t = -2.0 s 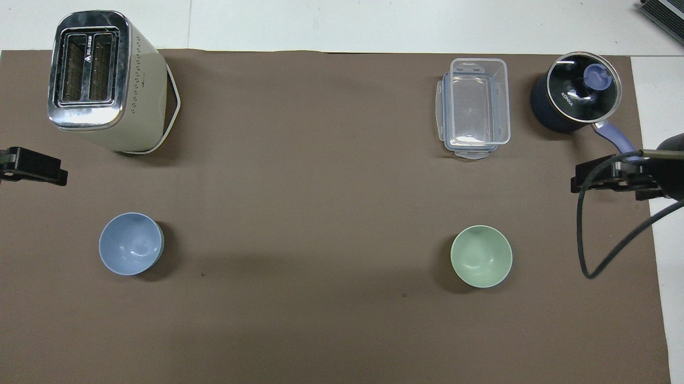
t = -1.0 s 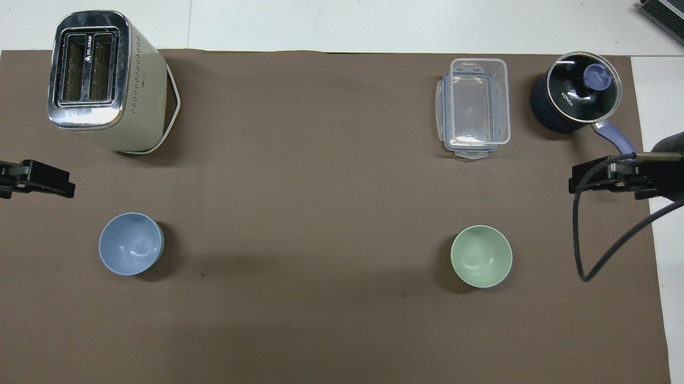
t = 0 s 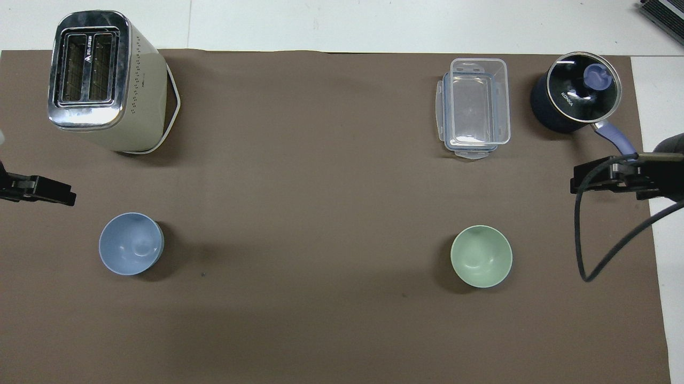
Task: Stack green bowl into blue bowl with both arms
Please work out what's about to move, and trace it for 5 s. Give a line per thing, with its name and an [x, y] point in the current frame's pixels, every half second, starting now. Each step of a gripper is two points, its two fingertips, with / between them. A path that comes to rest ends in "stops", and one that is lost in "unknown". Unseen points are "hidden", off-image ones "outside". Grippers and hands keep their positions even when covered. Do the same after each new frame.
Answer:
blue bowl: [130, 243] [130, 243] [130, 243] [130, 243] [130, 243] [130, 243] [131, 245] [130, 243] [115, 227] [122, 218] [178, 223]
robot's left gripper: [66, 197]/[14, 194] [77, 205]/[29, 201] [94, 213]/[49, 210] [107, 229]/[67, 227] [118, 240]/[80, 240] [116, 244]/[96, 243] [108, 241]/[105, 241] [106, 241]/[103, 241] [91, 227]/[88, 227] [89, 216]/[87, 215] [151, 217]/[148, 216]

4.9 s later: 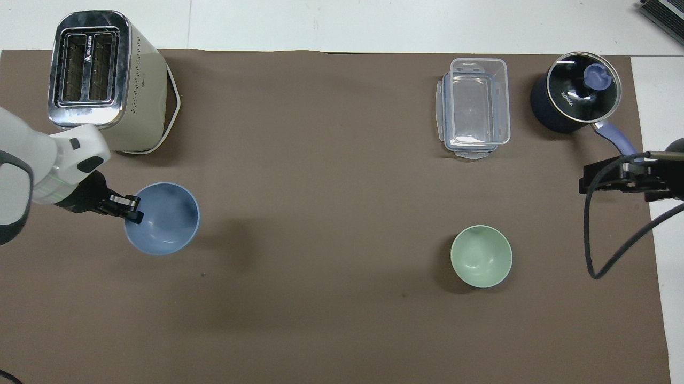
blue bowl: [161, 219] [232, 236] [290, 256] [315, 277] stops
robot's left gripper: [133, 215]/[131, 215] [206, 229]/[203, 228] [268, 253]/[266, 252] [290, 272]/[286, 272] [287, 255]/[255, 258] [223, 204]/[183, 214] [149, 167]/[101, 176] [104, 169]/[48, 174] [96, 178]/[37, 183] [94, 175]/[35, 178] [92, 172]/[33, 175]
robot's right gripper: [647, 194]/[584, 186] [647, 194]/[584, 186] [647, 194]/[584, 186] [647, 194]/[584, 186] [647, 194]/[584, 186] [647, 194]/[584, 186] [647, 194]/[584, 186] [647, 194]/[584, 186] [621, 196]/[564, 189] [576, 212]/[528, 208] [537, 229]/[496, 228]

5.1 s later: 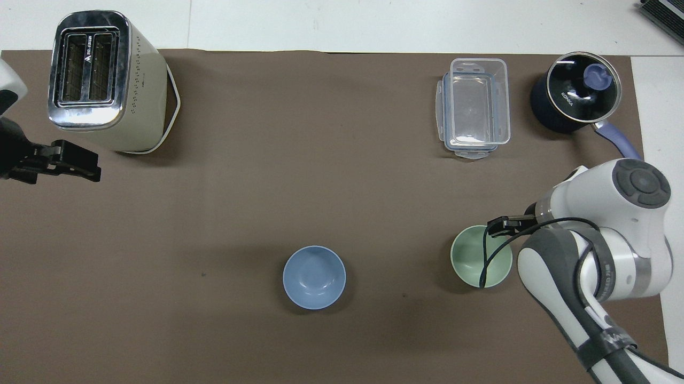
green bowl: [481, 256] [481, 256] [480, 256] [478, 254] [454, 251] [392, 245] [337, 258] [318, 272] [311, 275] stops
robot's right gripper: [534, 233]/[493, 233] [524, 243]/[487, 243] [516, 247]/[491, 247] [509, 249]/[494, 250] [495, 248]/[492, 248] [423, 243]/[421, 244] [369, 256]/[367, 256] [348, 274]/[346, 273] [341, 276]/[339, 276] [341, 277]/[338, 276] [350, 278]/[331, 276]

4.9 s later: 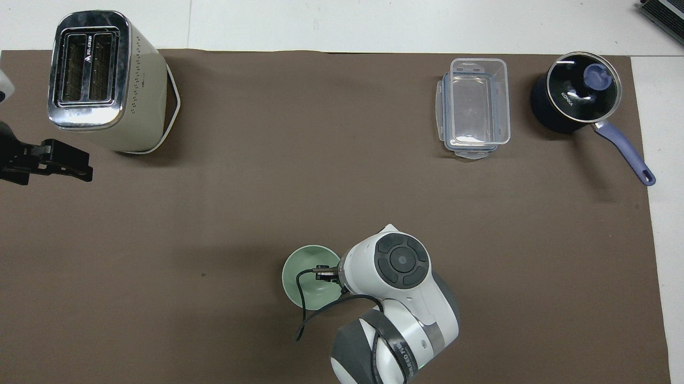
robot's right gripper: [346, 278]/[335, 277] [372, 261]/[337, 256] [469, 222]/[425, 211] [507, 206]/[460, 195] [535, 187]/[484, 175] [631, 174]/[570, 162] [672, 189]/[605, 175] [667, 189]/[600, 177] [663, 188]/[596, 180] [643, 184]/[580, 176] [643, 188]/[580, 181]

